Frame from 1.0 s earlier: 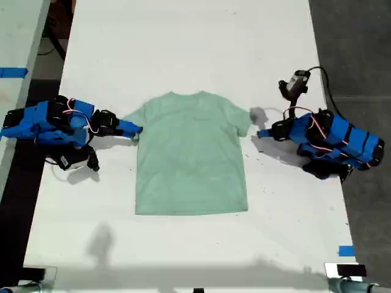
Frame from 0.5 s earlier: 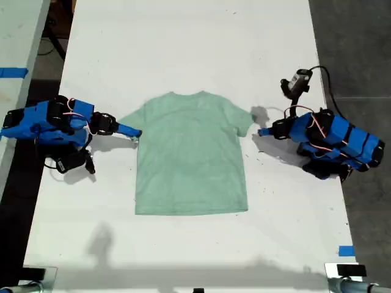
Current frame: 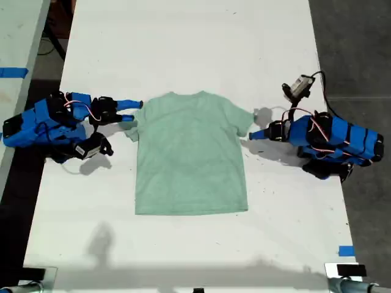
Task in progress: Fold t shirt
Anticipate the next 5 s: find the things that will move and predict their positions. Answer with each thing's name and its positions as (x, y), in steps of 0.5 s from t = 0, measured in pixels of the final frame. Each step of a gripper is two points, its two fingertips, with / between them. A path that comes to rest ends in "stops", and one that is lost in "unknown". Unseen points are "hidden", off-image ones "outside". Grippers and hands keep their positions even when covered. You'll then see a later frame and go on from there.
robot's left gripper: (135, 123)/(142, 116) (134, 121)/(140, 115) (134, 121)/(140, 115) (134, 121)/(139, 116) (134, 121)/(139, 116) (135, 121)/(140, 116) (135, 122)/(140, 117) (134, 121)/(135, 120) (134, 123)/(134, 123) (131, 110)/(131, 110) (130, 110)/(130, 110)
robot's right gripper: (257, 138)/(254, 137) (264, 113)/(253, 111) (260, 113)/(249, 112) (263, 107)/(262, 106) (230, 105)/(229, 105) (205, 133)/(191, 136) (248, 114)/(246, 114) (265, 140)/(264, 140) stops

